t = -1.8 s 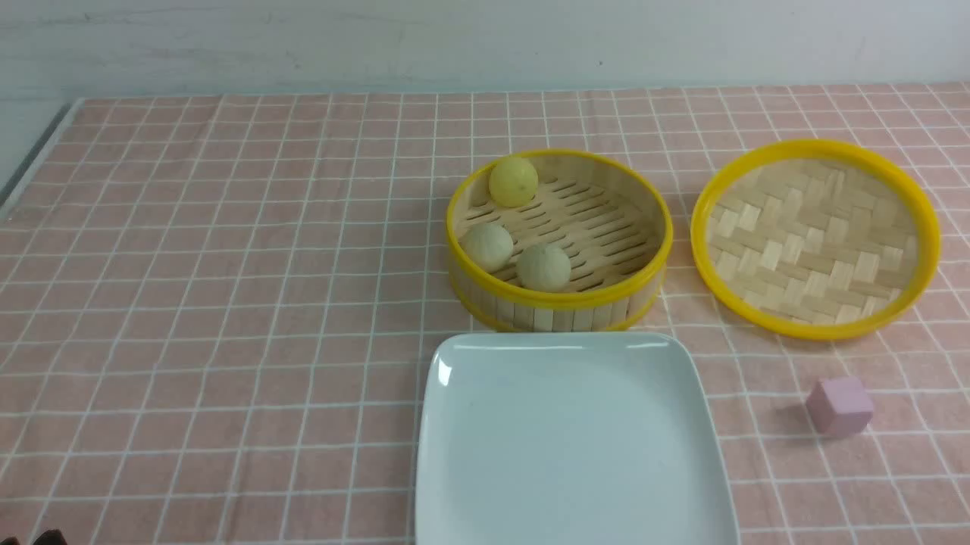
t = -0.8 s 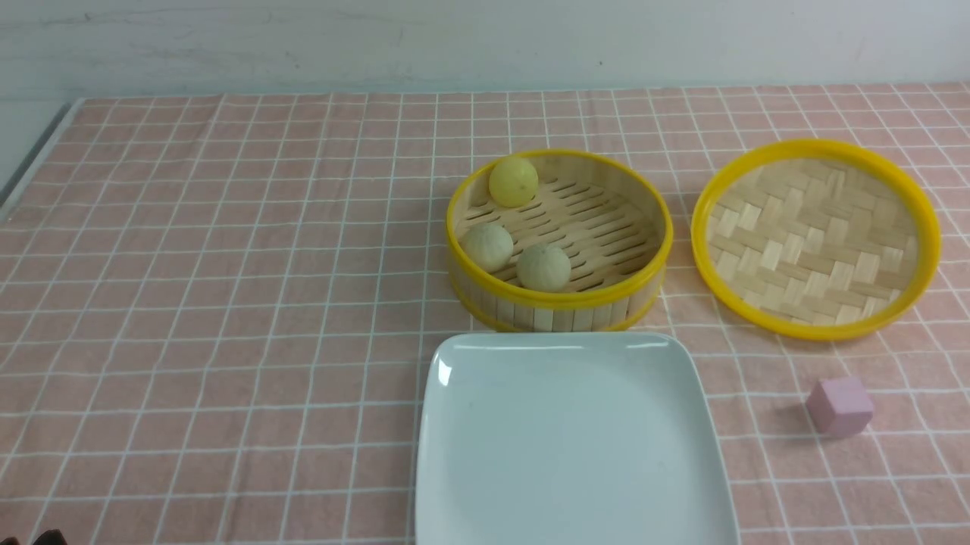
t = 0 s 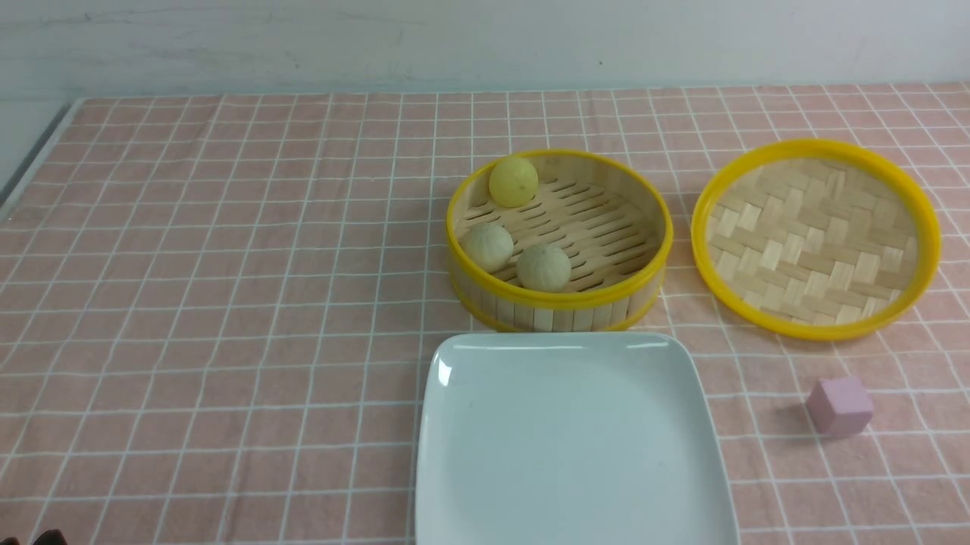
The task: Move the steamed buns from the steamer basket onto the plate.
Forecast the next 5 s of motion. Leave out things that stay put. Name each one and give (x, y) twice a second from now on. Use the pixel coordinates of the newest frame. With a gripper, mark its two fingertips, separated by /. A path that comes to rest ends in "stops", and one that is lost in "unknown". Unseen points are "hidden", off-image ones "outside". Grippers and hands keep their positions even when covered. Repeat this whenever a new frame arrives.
robot's left gripper: outside outside outside outside outside outside outside outside (33, 534)/(71, 525) (56, 493)/(79, 479) (65, 500)/(91, 487)

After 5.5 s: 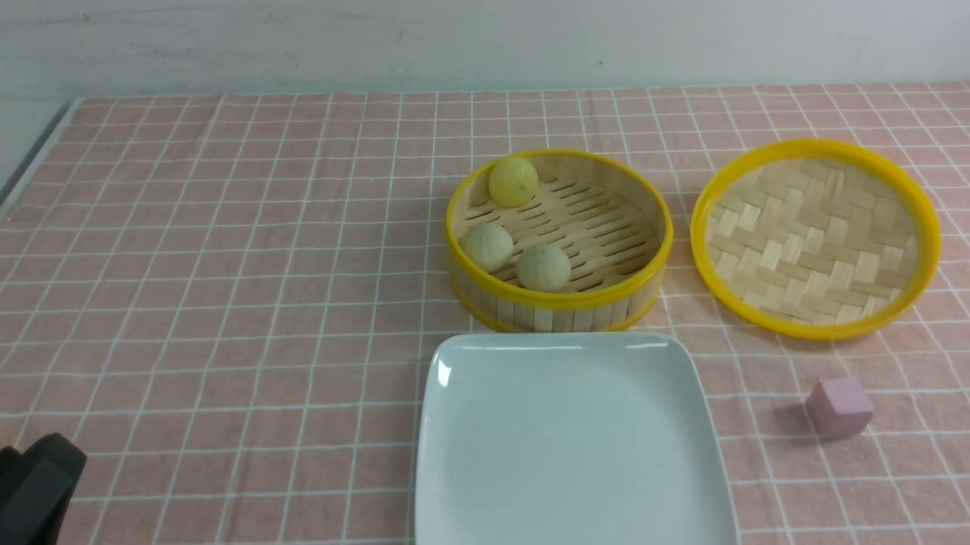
pale steamed bun: (544, 268) (544, 268) (544, 268) (544, 268) (544, 268) (544, 269) (562, 250) (606, 201) (642, 196) (644, 313) (643, 363)
robot's left gripper: (24, 465)/(68, 454) (36, 381)/(101, 373) (77, 346)/(139, 343) (95, 371)/(154, 370) (97, 373)/(155, 372) (97, 374)/(156, 373) (99, 377)/(157, 376) stops
robot's right gripper: outside (896, 285)/(927, 251) (716, 233)/(733, 201) (583, 247)/(604, 220) (549, 246)/(570, 223) (540, 267)/(561, 245) (535, 268)/(544, 258) (574, 195)/(575, 194) (644, 169)/(646, 167) (664, 354)/(665, 352) (633, 363)/(635, 361)

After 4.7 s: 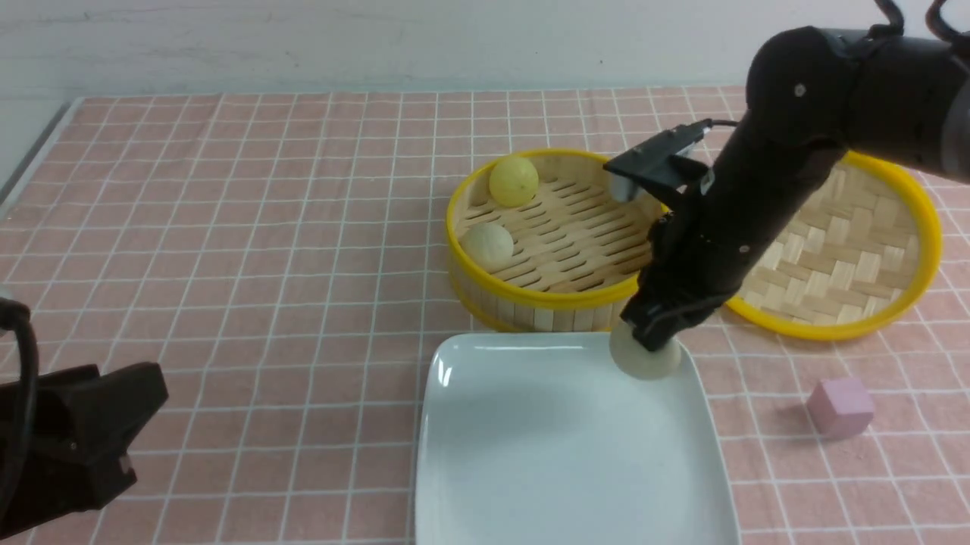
pale steamed bun: (646, 347) (641, 374) (645, 382) stops
robot's left gripper: (100, 380)/(158, 379) (101, 381)/(159, 380) (101, 381)/(159, 380) (101, 381)/(159, 380) (99, 377)/(157, 377) (97, 373)/(154, 372) (105, 371)/(160, 369) (108, 367)/(164, 366) (127, 353)/(181, 354) (224, 275)/(268, 276) (250, 187)/(292, 191)
robot's right gripper: (641, 338)/(643, 337) (636, 367)/(638, 364) (618, 379)/(661, 344) (610, 200)/(651, 173) (667, 140)/(713, 108) (589, 141)/(623, 116) (547, 111)/(551, 97) outside outside outside outside

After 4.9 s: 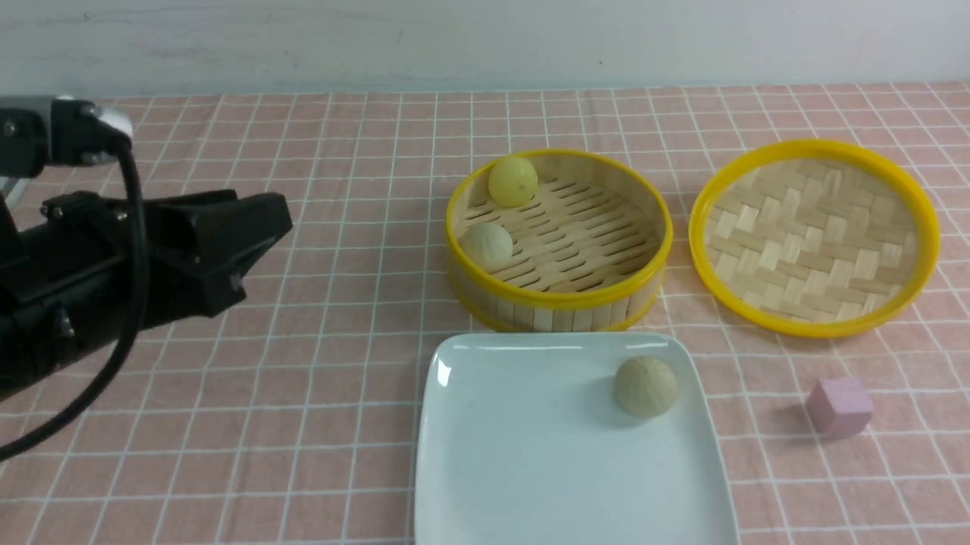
pale steamed bun: (488, 247) (488, 247) (488, 247) (488, 247) (488, 247) (488, 247) (486, 241) (477, 196) (492, 232) (525, 328) (558, 424)
robot's left gripper: (239, 201)/(282, 206) (320, 193)/(356, 201) (351, 176)/(383, 193) (410, 165)/(451, 189) (442, 190)/(478, 212) (474, 199)/(502, 233) (474, 206)/(498, 237) (485, 220)/(486, 222) (465, 160)/(468, 162) (500, 354)/(503, 356) (558, 403)/(561, 405)

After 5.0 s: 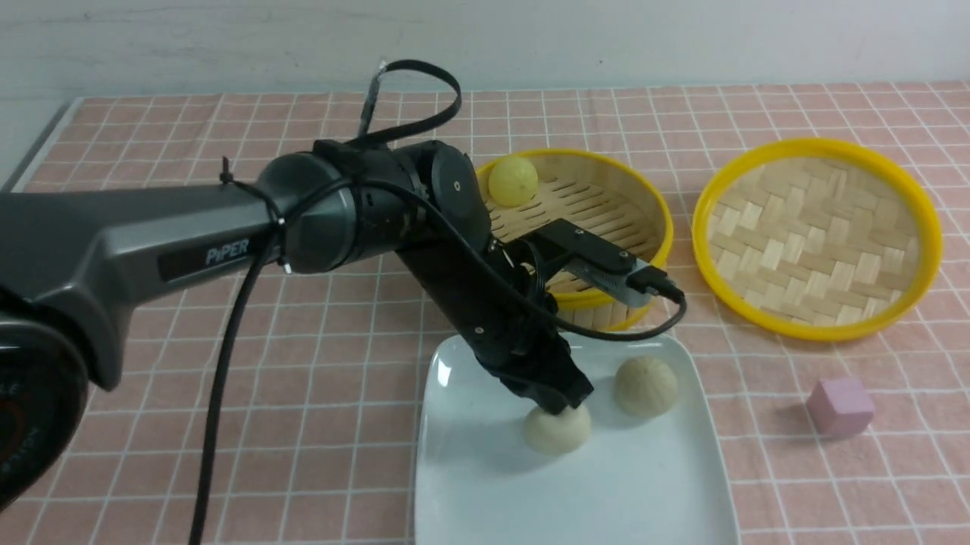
pale steamed bun: (558, 424) (558, 410) (552, 447) (557, 452) stops
robot's left gripper: (558, 403)/(561, 405) (553, 379)/(561, 386) (529, 244)/(570, 288) (488, 124)/(542, 151) (357, 51)/(414, 76) (432, 76)/(470, 106) (469, 136)/(497, 166) (503, 146)/(528, 177) (506, 165)/(526, 190) (520, 185)/(520, 185) (517, 135)/(517, 135)

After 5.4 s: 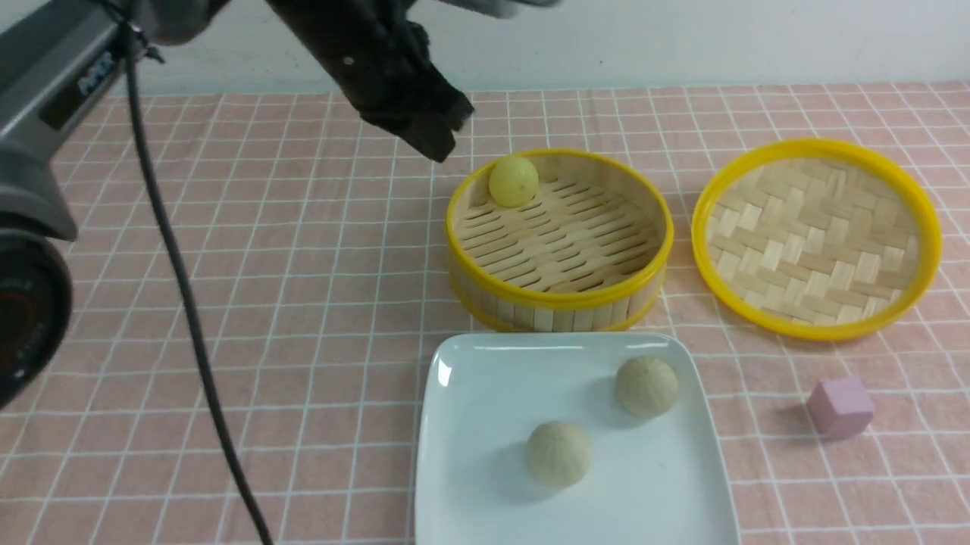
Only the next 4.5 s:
robot's left gripper: (440, 143)/(441, 144) (340, 17)/(341, 17) (376, 67)/(378, 67) outside (465, 88)/(468, 89) (467, 113)/(483, 123) (499, 146)/(520, 166) (497, 166)/(517, 189) (499, 178)/(504, 182) (501, 184)/(502, 185)

